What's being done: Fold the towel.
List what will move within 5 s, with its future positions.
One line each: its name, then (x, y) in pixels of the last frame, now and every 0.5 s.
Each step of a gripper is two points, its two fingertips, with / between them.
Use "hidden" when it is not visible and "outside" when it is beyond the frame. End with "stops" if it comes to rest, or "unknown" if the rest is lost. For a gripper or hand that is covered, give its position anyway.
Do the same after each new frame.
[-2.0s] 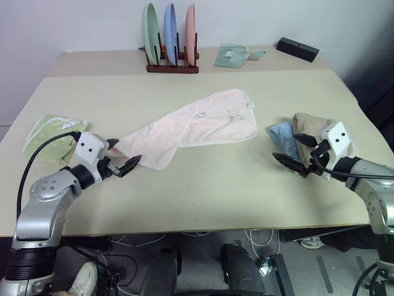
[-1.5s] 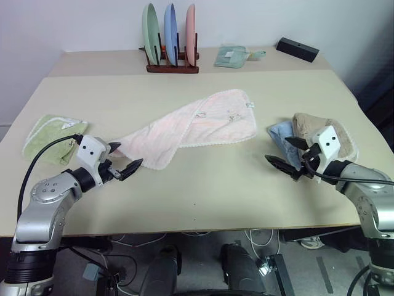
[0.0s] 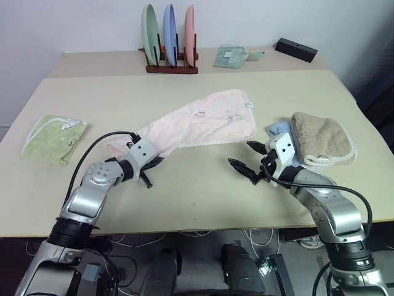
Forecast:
pink towel: (192, 125) (172, 151) (172, 144) (173, 144) (173, 147) (181, 156) (183, 158) (182, 158) (203, 147) (169, 78) (183, 157)
left gripper: (162, 157)/(164, 158) (133, 200)/(139, 205) (106, 166)/(111, 170) (112, 170)/(117, 174) (119, 170)/(124, 174) (125, 167)/(131, 170) (125, 167)/(132, 170) (124, 169)/(129, 171) (126, 125)/(131, 128) (94, 78)/(97, 80) (102, 181)/(105, 184)
right gripper: (246, 142)/(228, 158) (249, 142)/(230, 158) (251, 116)/(233, 137) (236, 124)/(223, 137) (234, 142)/(226, 148) (237, 166)/(232, 178) (254, 138)/(244, 150) (249, 135)/(244, 141) (258, 108)/(256, 110) (264, 68)/(262, 72) (267, 170)/(265, 174)

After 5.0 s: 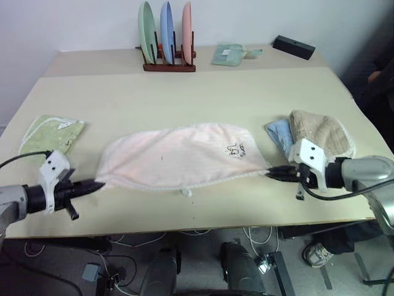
pink towel: (183, 157) (186, 163) (188, 155) (185, 151) (185, 150) (185, 150) (185, 150) (190, 149) (200, 148) (193, 148) (181, 151)
left gripper: (102, 181)/(105, 184) (102, 182)/(105, 184) (104, 150)/(108, 152) (111, 143)/(114, 145) (102, 130)/(118, 137) (108, 120)/(133, 133) (180, 139)/(198, 162) (185, 148)/(203, 172) (164, 150)/(183, 171) (154, 148)/(173, 167) (150, 147)/(170, 165)
right gripper: (267, 170)/(265, 174) (281, 183)/(278, 188) (281, 137)/(278, 141) (264, 130)/(261, 135) (272, 118)/(261, 129) (282, 110)/(263, 128) (254, 150)/(250, 150) (260, 150)/(258, 146) (278, 144)/(276, 138) (252, 138)/(247, 139) (216, 142)/(206, 155)

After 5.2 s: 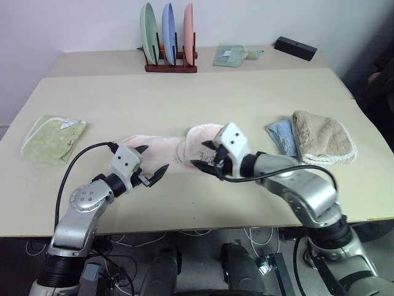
left gripper: (148, 146)/(169, 164) (145, 155)/(166, 170) (131, 170)/(153, 171) (127, 161)/(138, 156) (120, 153)/(121, 149) (141, 138)/(142, 135) (157, 127)/(161, 126) (152, 127)/(157, 128) (156, 133)/(161, 135) (160, 144)/(166, 145) (129, 142)/(147, 140)
right gripper: (201, 143)/(190, 161) (200, 144)/(196, 149) (203, 127)/(193, 143) (201, 120)/(187, 148) (198, 131)/(185, 160) (206, 135)/(193, 162) (213, 132)/(203, 151) (218, 126)/(213, 135) (210, 134)/(208, 137) (193, 151)/(187, 157) (208, 126)/(191, 151)

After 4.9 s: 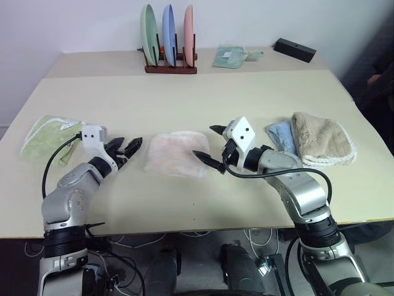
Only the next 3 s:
pink towel: (177, 154) (184, 154) (175, 141) (81, 97) (41, 135) (38, 137) (37, 138)
left gripper: (124, 138)/(142, 138) (152, 153)/(166, 150) (157, 144)/(159, 143) (68, 104)/(67, 100) (28, 151)/(25, 143) (56, 143)/(63, 138) (119, 130)/(146, 141)
right gripper: (209, 127)/(192, 150) (203, 125)/(188, 154) (208, 132)/(192, 160) (214, 134)/(199, 161) (214, 140)/(201, 167) (229, 139)/(213, 163) (249, 136)/(231, 154)

